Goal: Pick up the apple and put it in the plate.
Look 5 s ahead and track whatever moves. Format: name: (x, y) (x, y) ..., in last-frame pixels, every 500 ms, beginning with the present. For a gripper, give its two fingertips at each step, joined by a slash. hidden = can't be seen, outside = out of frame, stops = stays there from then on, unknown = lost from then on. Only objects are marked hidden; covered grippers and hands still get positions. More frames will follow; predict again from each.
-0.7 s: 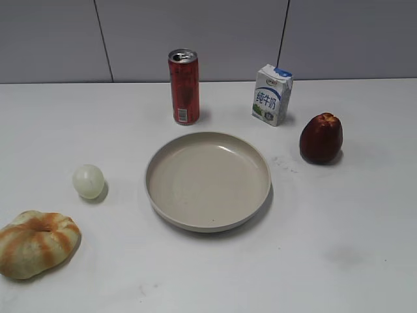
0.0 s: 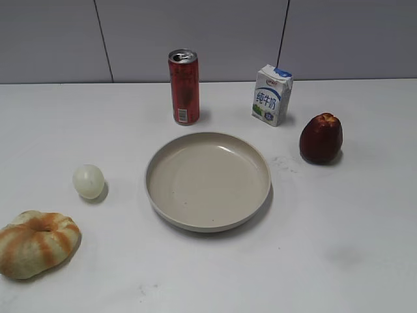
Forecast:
dark red apple: (321, 138) (321, 138) (321, 138) (321, 138) (321, 138) (322, 137) (310, 133) (259, 154) (220, 170) stops
robot's right gripper: outside outside (389, 87)/outside (340, 81)/(375, 85) (318, 112)/(350, 115) (317, 126)/(345, 128) (291, 112)/(320, 109) (199, 129)/(228, 122) (204, 163)/(236, 155) (226, 80)/(259, 76) (324, 63)/(359, 64)

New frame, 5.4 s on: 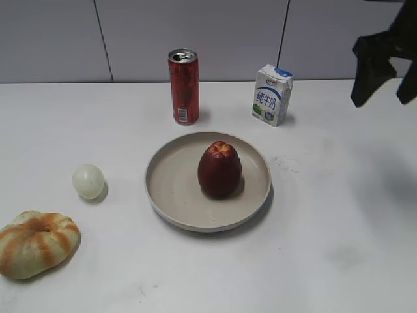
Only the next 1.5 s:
robot's right gripper: (355, 93)/(395, 94) outside outside outside

